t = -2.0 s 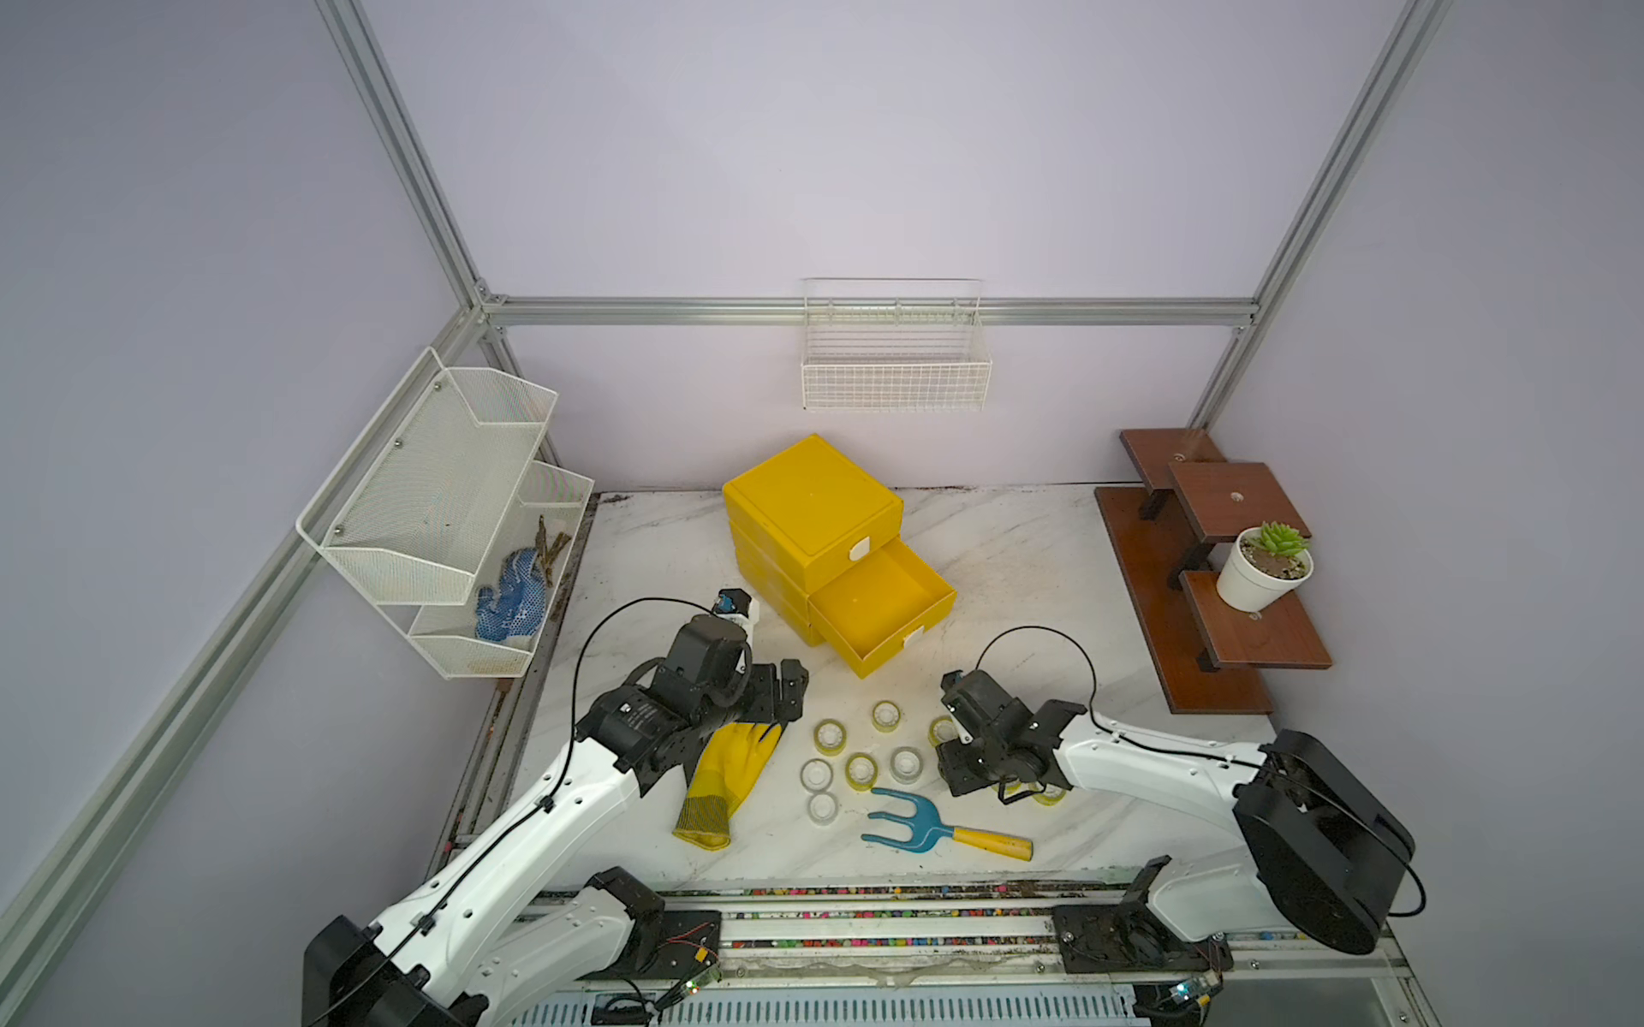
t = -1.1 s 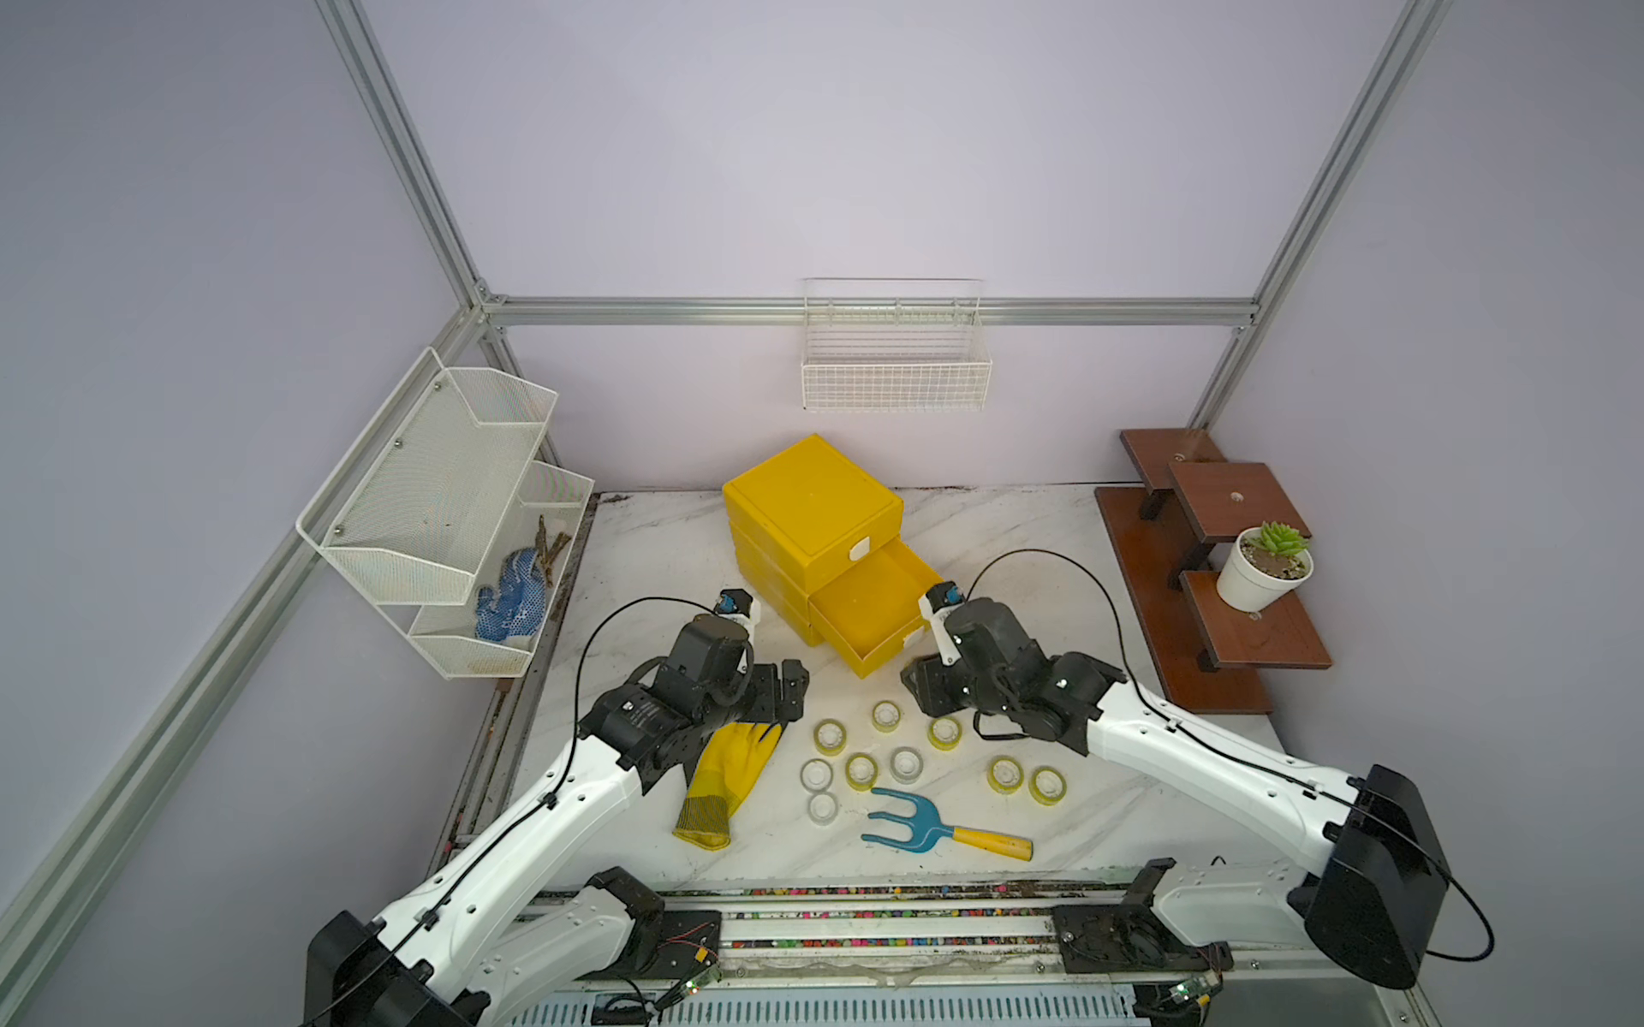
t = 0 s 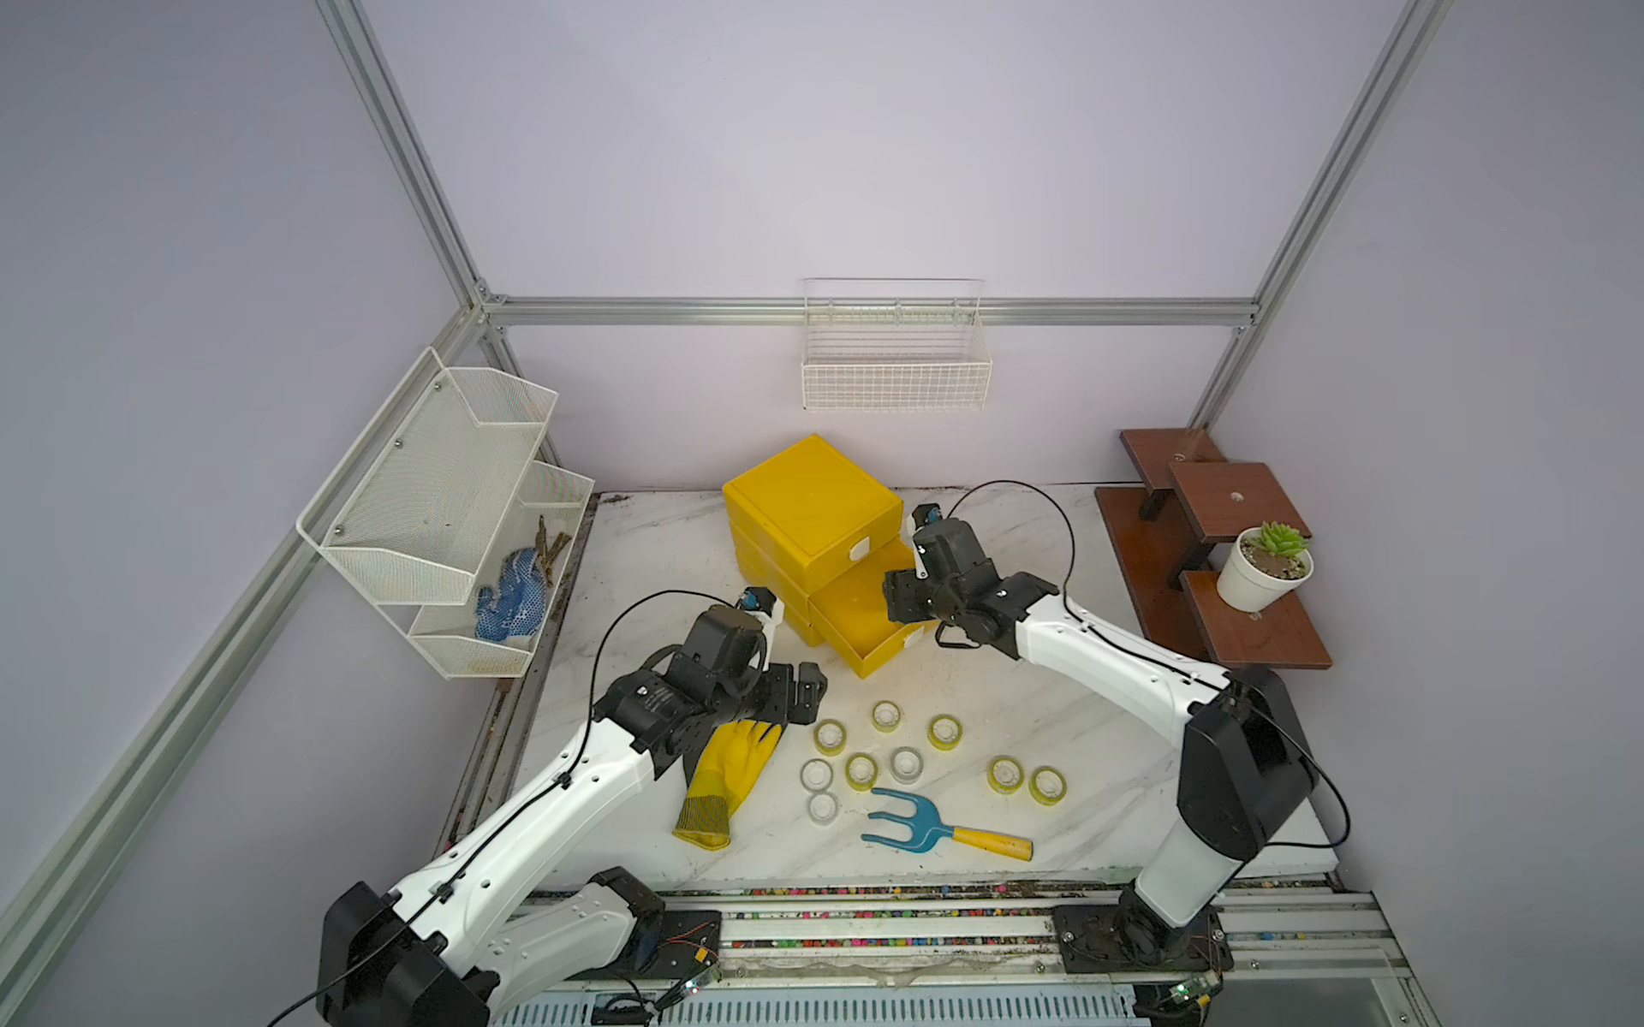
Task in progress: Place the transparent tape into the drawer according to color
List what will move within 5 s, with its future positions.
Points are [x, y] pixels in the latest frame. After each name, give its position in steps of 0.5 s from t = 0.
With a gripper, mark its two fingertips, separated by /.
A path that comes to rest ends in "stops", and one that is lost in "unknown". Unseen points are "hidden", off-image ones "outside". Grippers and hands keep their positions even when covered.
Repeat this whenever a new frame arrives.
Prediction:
robot's left gripper: [762, 678]/[825, 685] [789, 722]/[848, 737] [800, 732]/[854, 748] [803, 731]/[847, 745] [800, 727]/[834, 738] [794, 719]/[838, 730] [791, 736]/[829, 747] [799, 728]/[828, 736] [786, 697]/[816, 703] [861, 616]/[890, 623] [857, 618]/[901, 630]
robot's right gripper: [883, 587]/[926, 582] [926, 631]/[969, 628] [936, 628]/[979, 627] [942, 623]/[986, 622] [943, 622]/[988, 622] [944, 625]/[989, 625] [946, 624]/[991, 625] [946, 623]/[991, 624] [946, 623]/[991, 624] [957, 628]/[1002, 632] [966, 633]/[1014, 637]

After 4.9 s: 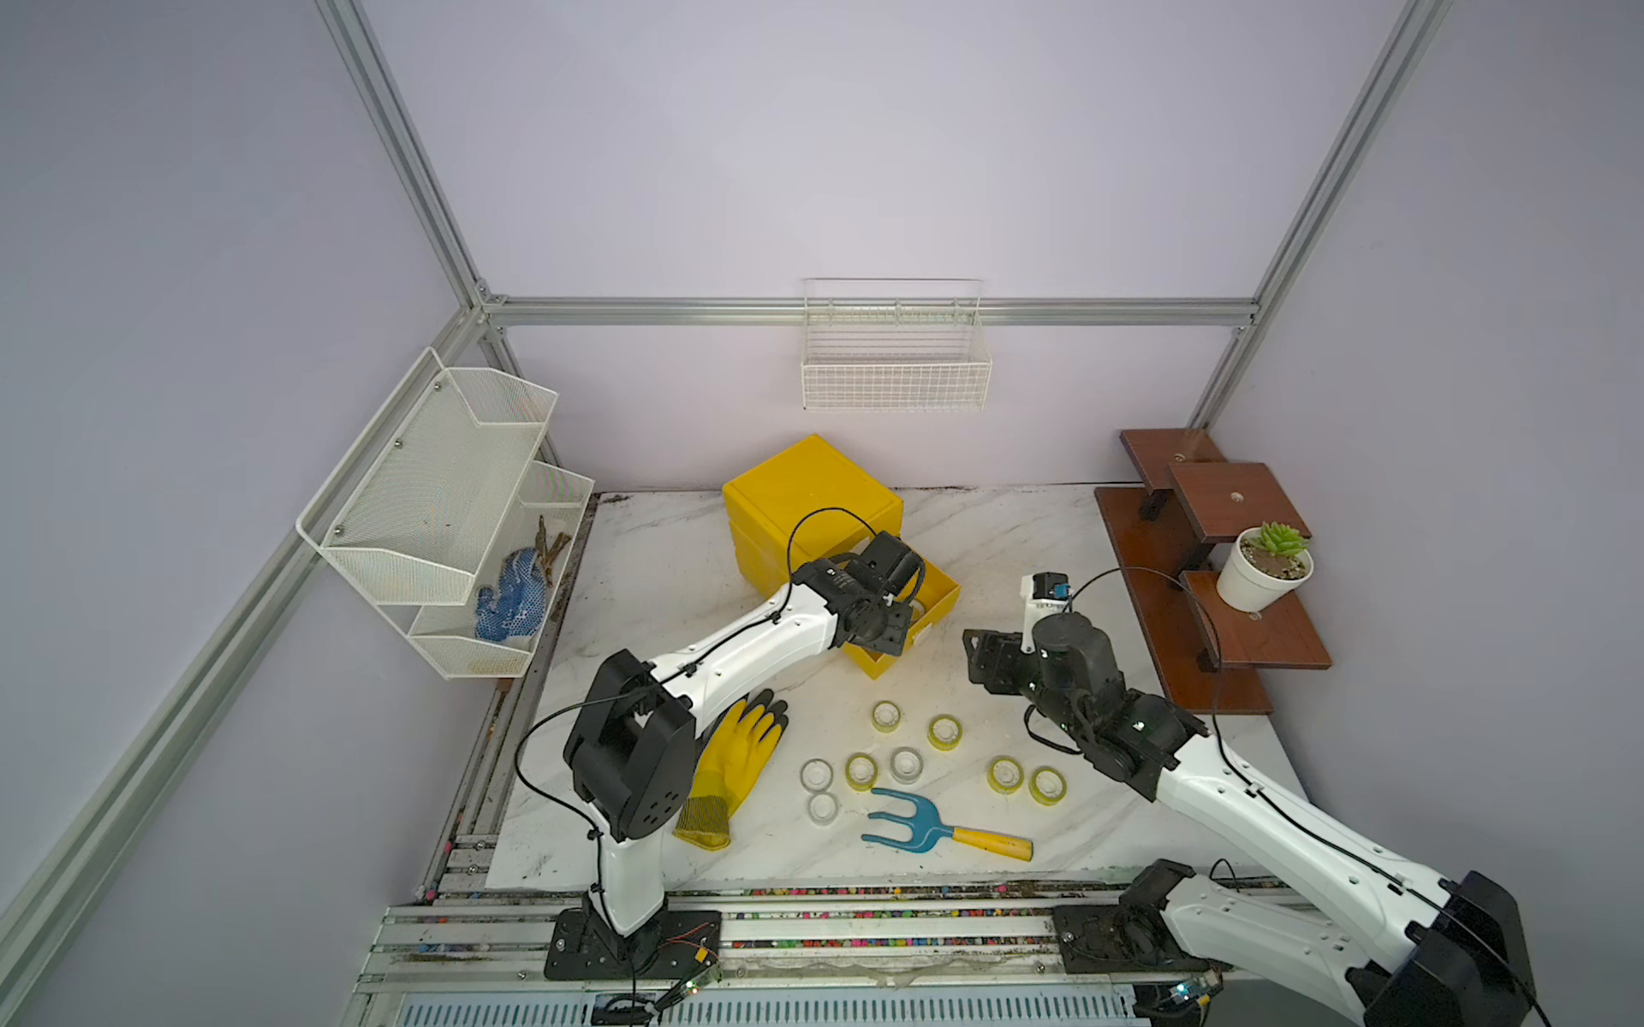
yellow tape roll: [945, 732] [945, 732] hidden hidden hidden hidden hidden hidden [886, 611] stops
robot's left gripper: [860, 622]/[899, 633] [843, 601]/[907, 618] [767, 648]/[836, 662] [743, 675]/[812, 682] [741, 675]/[811, 681] [739, 674]/[809, 679] [738, 677]/[808, 680] [739, 678]/[808, 681] [741, 680]/[811, 684] [777, 691]/[842, 705] [828, 739]/[875, 760]
robot's right gripper: [966, 633]/[1013, 637] [962, 644]/[1011, 647] [938, 697]/[984, 693] [921, 732]/[964, 724] [927, 733]/[958, 726] [927, 702]/[956, 697] [909, 596]/[938, 592] [882, 595]/[912, 592] [878, 578]/[923, 574] [929, 624]/[975, 622] [938, 647]/[984, 646]

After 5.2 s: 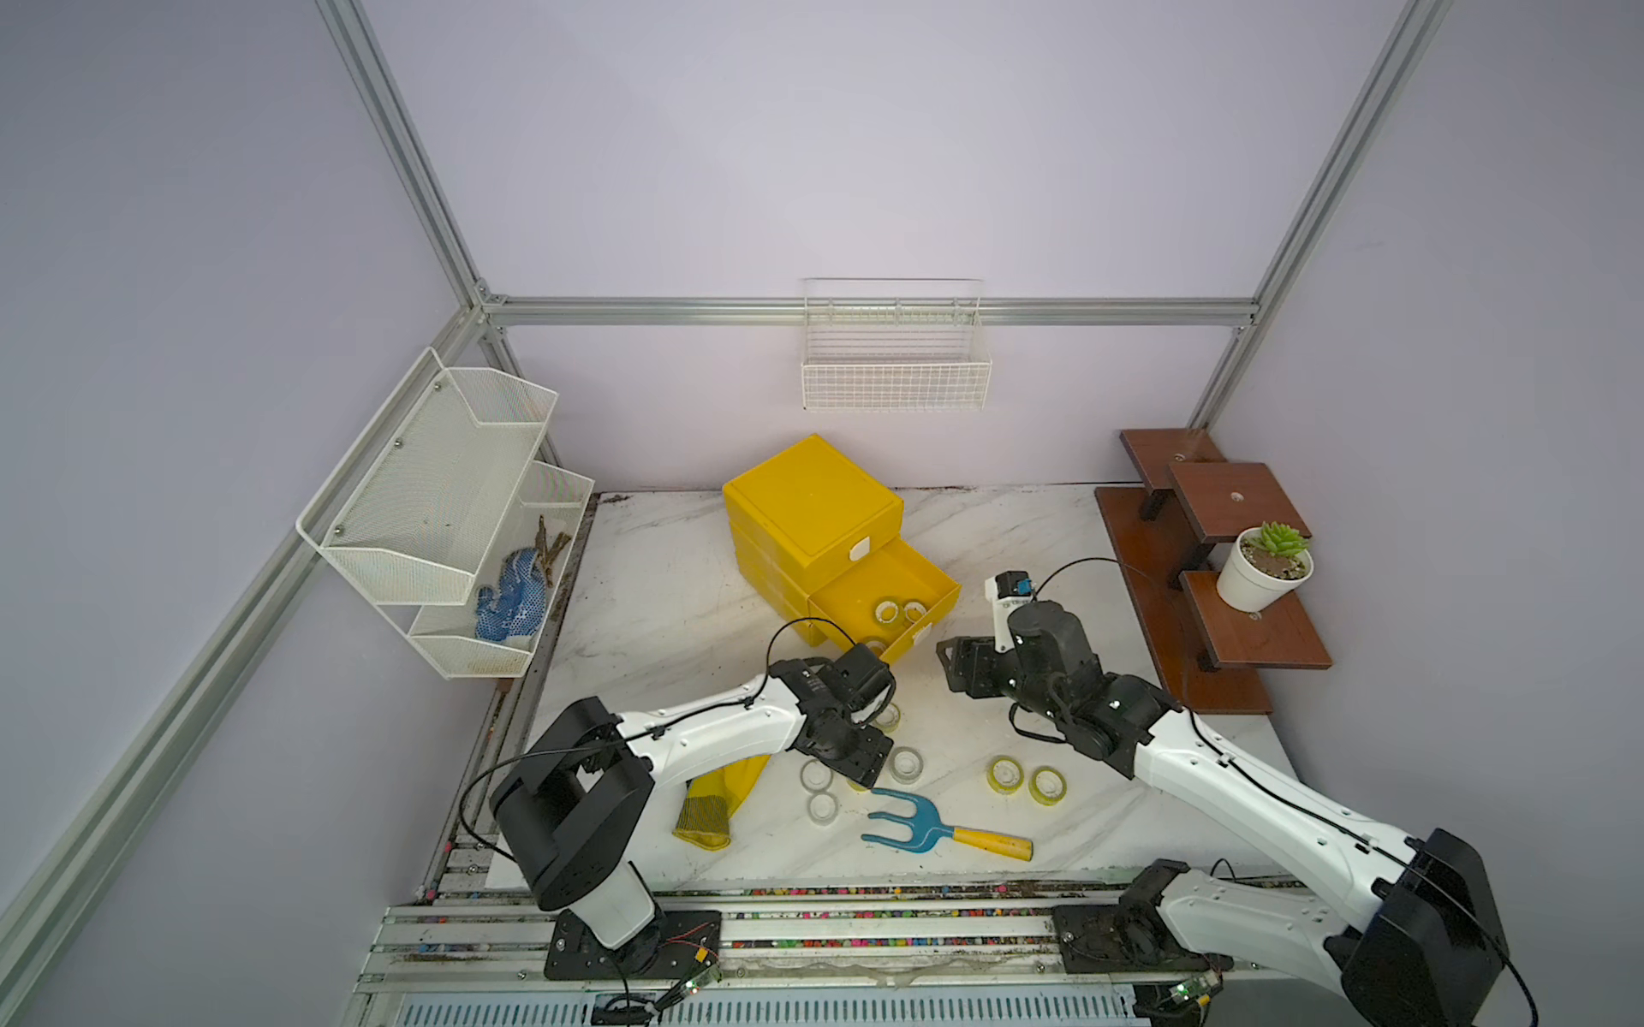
yellow tape roll: [860, 770] hidden hidden hidden hidden hidden hidden hidden [860, 626] stops
robot's left gripper: [835, 748]/[879, 771] [833, 759]/[871, 783] [836, 760]/[862, 777] [825, 699]/[854, 714] [862, 602]/[891, 614] [850, 613]/[882, 626] [842, 607]/[895, 628] [785, 628]/[853, 648] [754, 631]/[824, 648] stops
robot's right gripper: [939, 647]/[984, 645] [943, 642]/[989, 641] [946, 640]/[992, 639] [948, 637]/[995, 637] [955, 636]/[1002, 638] [964, 636]/[1012, 639] [967, 636]/[1016, 640] [968, 688]/[1017, 693] [971, 740]/[1018, 748] [979, 770]/[1022, 775] [977, 768]/[1010, 770]

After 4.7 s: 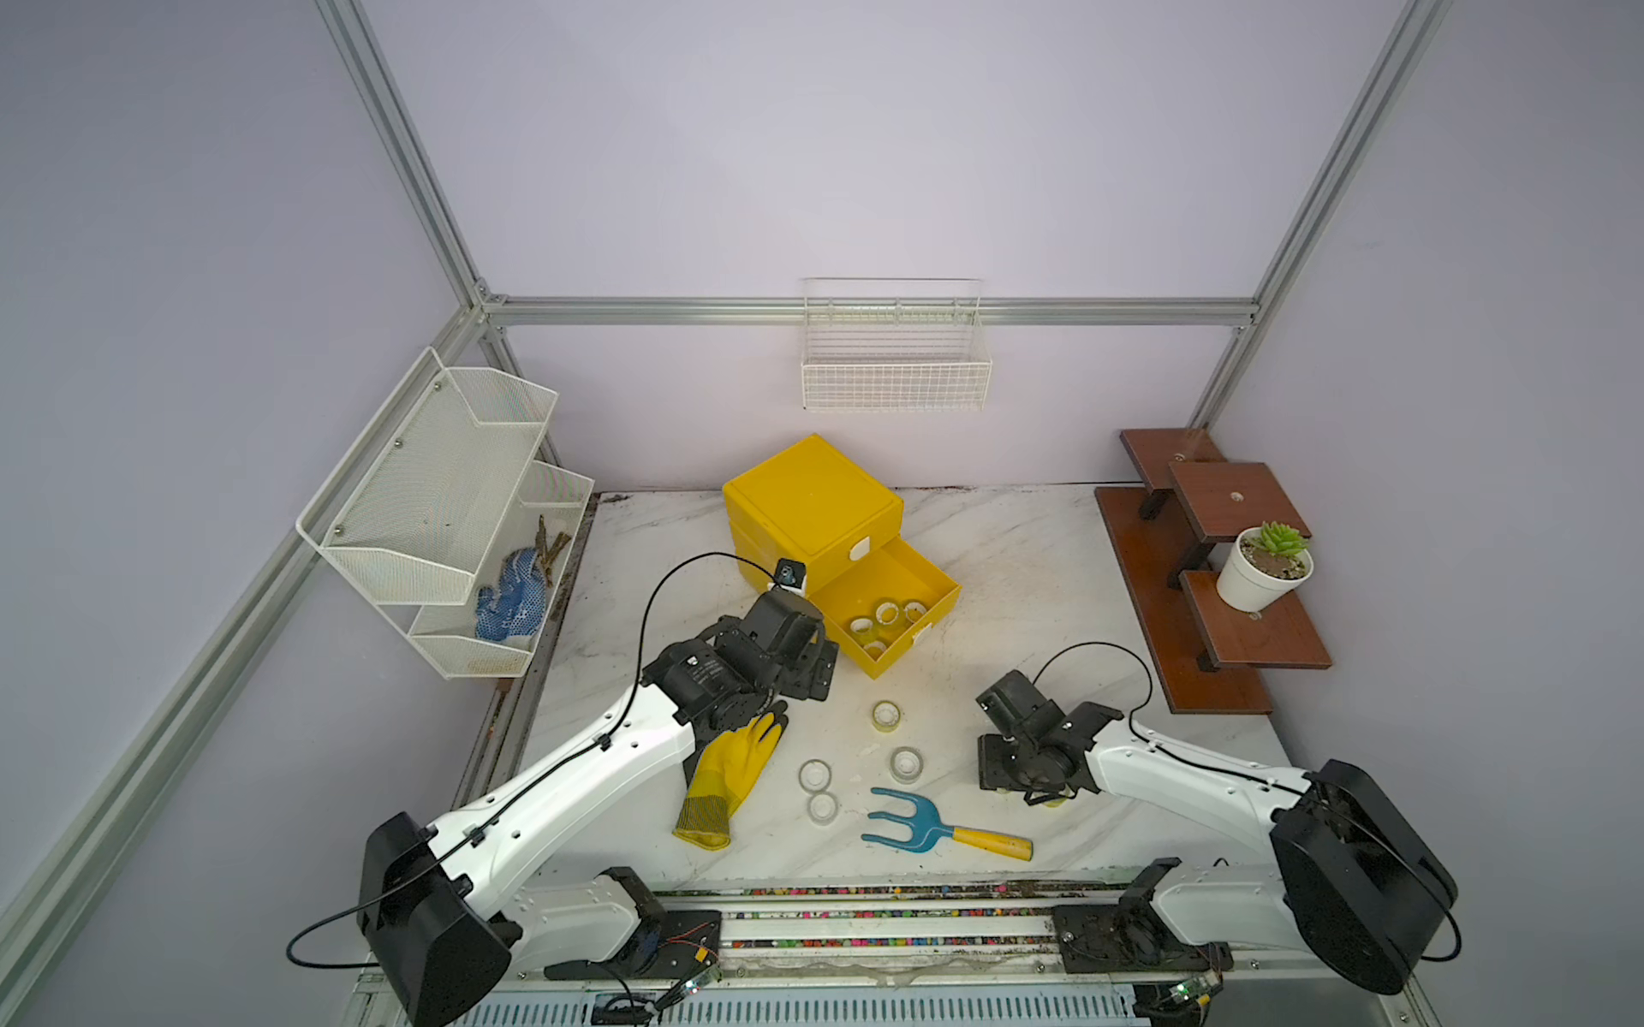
robot's left gripper: [752, 635]/[822, 652] [753, 636]/[822, 653] [752, 639]/[822, 656] [755, 639]/[824, 657] [757, 640]/[826, 658] [763, 643]/[831, 662] [807, 673]/[870, 700] [811, 707]/[870, 734] [779, 708]/[843, 729] [768, 710]/[833, 728] [793, 709]/[855, 729]
robot's right gripper: [980, 771]/[1018, 774] [963, 738]/[995, 740] [916, 581]/[948, 581] [892, 579]/[922, 579] [892, 566]/[935, 567] [925, 566]/[969, 569] [956, 652]/[998, 657] [946, 697]/[978, 701] [917, 704]/[926, 704] [883, 717]/[888, 716] [877, 711]/[900, 704]

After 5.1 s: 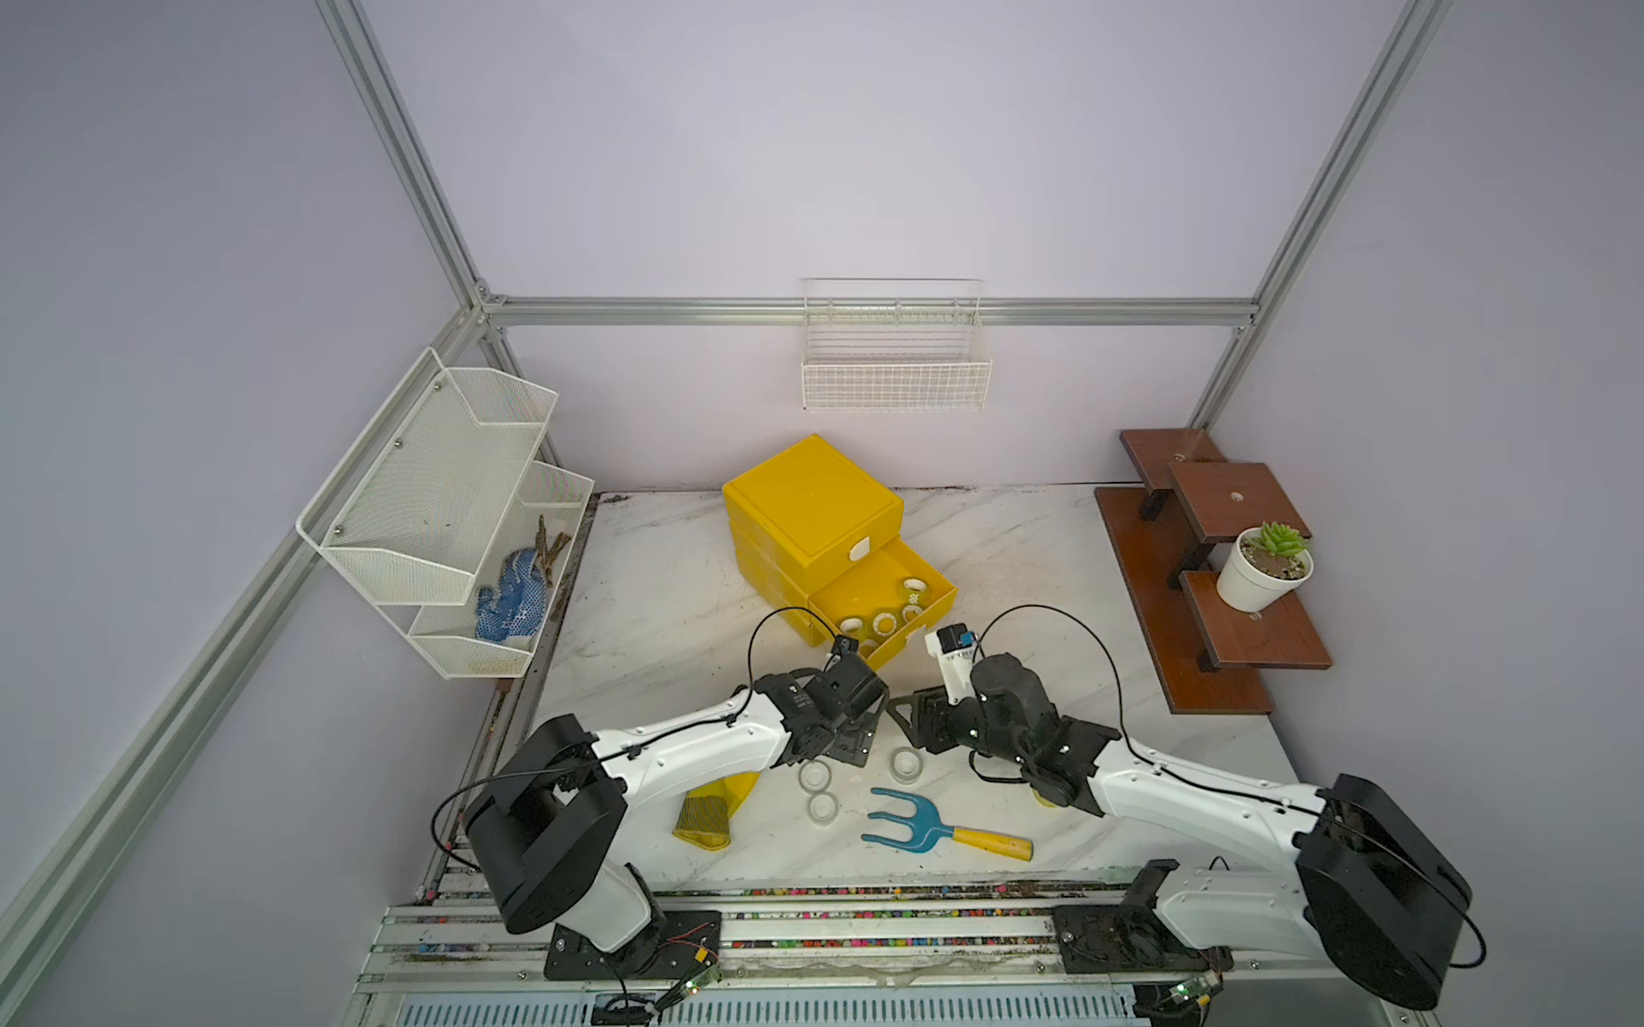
robot's left gripper: [798, 712]/[858, 732] [829, 708]/[876, 728] [823, 710]/[870, 730] [806, 704]/[859, 723] [819, 717]/[871, 742] [824, 718]/[874, 743] [835, 722]/[874, 742] [841, 725]/[863, 737] [838, 694]/[862, 707] [876, 607]/[901, 619] [856, 587]/[885, 598]
robot's right gripper: [887, 706]/[914, 698] [922, 696]/[956, 689] [905, 685]/[939, 680] [884, 639]/[917, 635] [910, 632]/[947, 631] [927, 640]/[964, 639] [936, 632]/[973, 632] [938, 631]/[975, 631] [944, 629]/[982, 630] [956, 630]/[994, 632] [967, 637]/[1006, 640]

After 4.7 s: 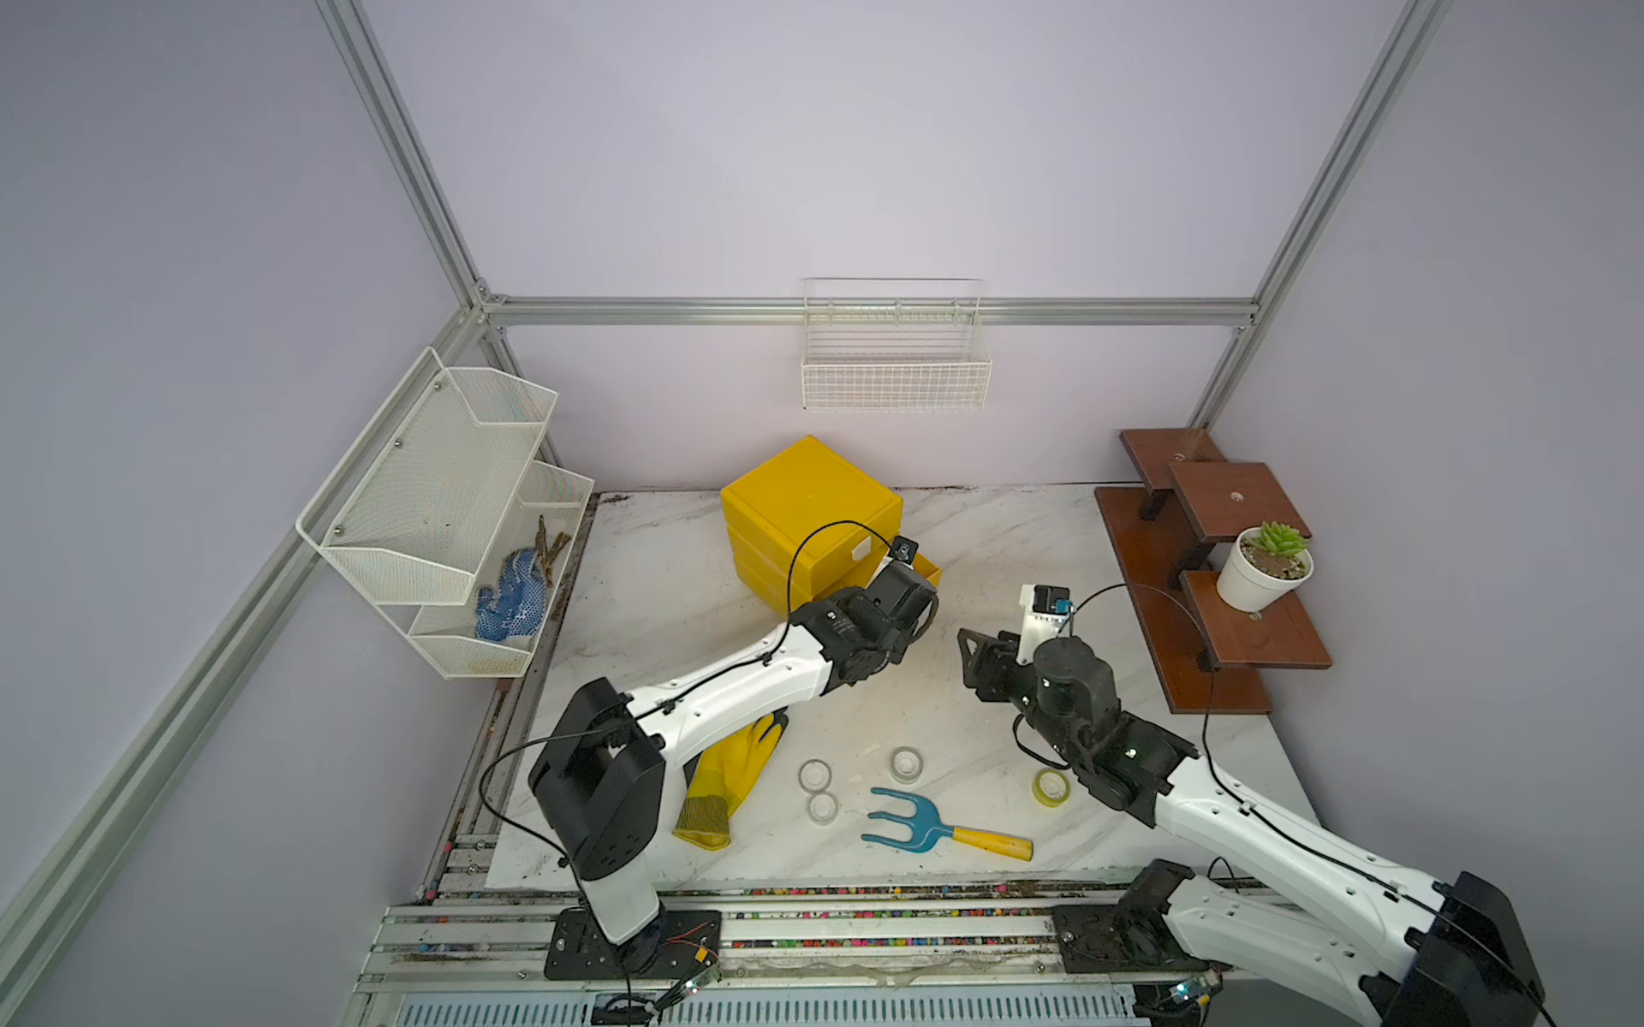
robot's left gripper: [866, 603]/[889, 613] [850, 584]/[894, 599] [824, 580]/[893, 600] [742, 630]/[815, 644] stops
robot's right gripper: [961, 632]/[1000, 635] [967, 638]/[1011, 643] [978, 662]/[1024, 669] [987, 708]/[1038, 720] [1008, 736]/[1063, 753] [1020, 760]/[1075, 781] [1021, 776]/[1077, 797] [1023, 776]/[1060, 789] [1012, 765]/[1044, 775] [994, 743]/[1024, 752] [982, 713]/[1010, 719]

